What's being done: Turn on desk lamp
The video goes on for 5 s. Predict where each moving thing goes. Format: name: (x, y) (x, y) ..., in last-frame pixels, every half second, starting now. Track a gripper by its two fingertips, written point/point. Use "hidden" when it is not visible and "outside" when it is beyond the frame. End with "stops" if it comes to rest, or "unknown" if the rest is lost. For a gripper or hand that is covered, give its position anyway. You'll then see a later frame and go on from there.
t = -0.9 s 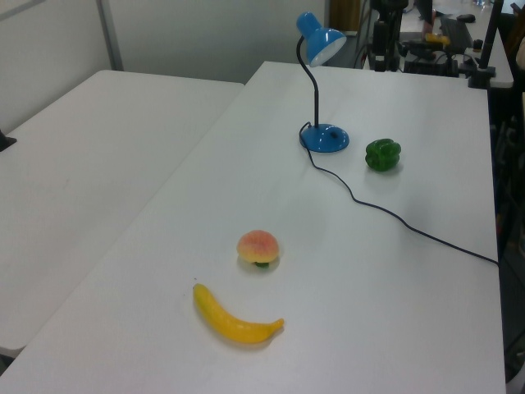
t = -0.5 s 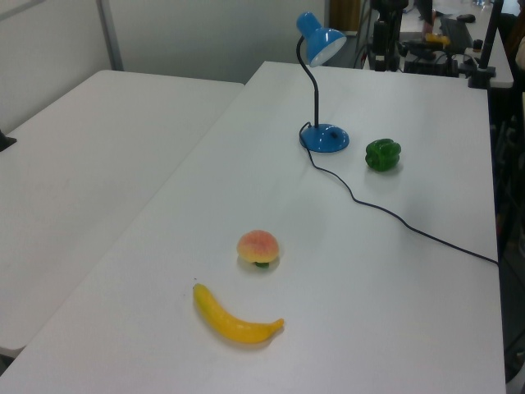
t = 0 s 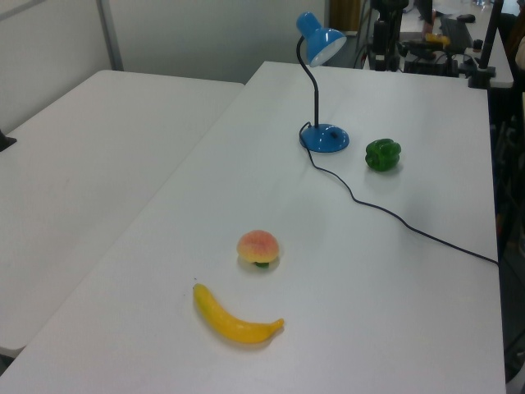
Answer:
gripper: (389, 54)/(380, 69) (388, 58)/(380, 71) (384, 68)/(384, 69) (384, 68)/(384, 68) (375, 78)/(375, 78) (363, 113)/(363, 113) (351, 121)/(350, 121) (343, 126)/(343, 126) (338, 129)/(338, 129) (334, 128)/(333, 128) (333, 130)/(333, 130)

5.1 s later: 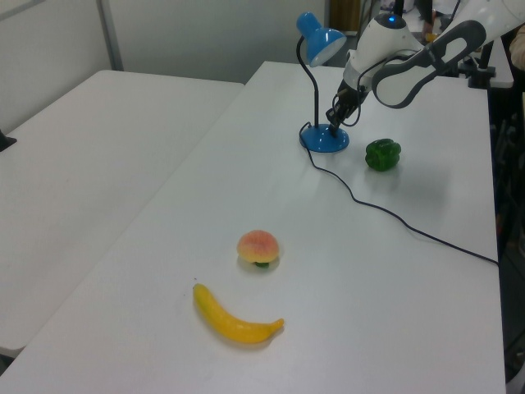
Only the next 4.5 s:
gripper: (332, 130)/(332, 130) (330, 130)/(330, 130) (330, 128)/(330, 128) (332, 128)/(332, 129) (333, 130)/(333, 130) (332, 131)/(332, 131) (331, 130)/(330, 130) (348, 127)/(348, 127) (363, 114)/(363, 114) (372, 86)/(372, 86)

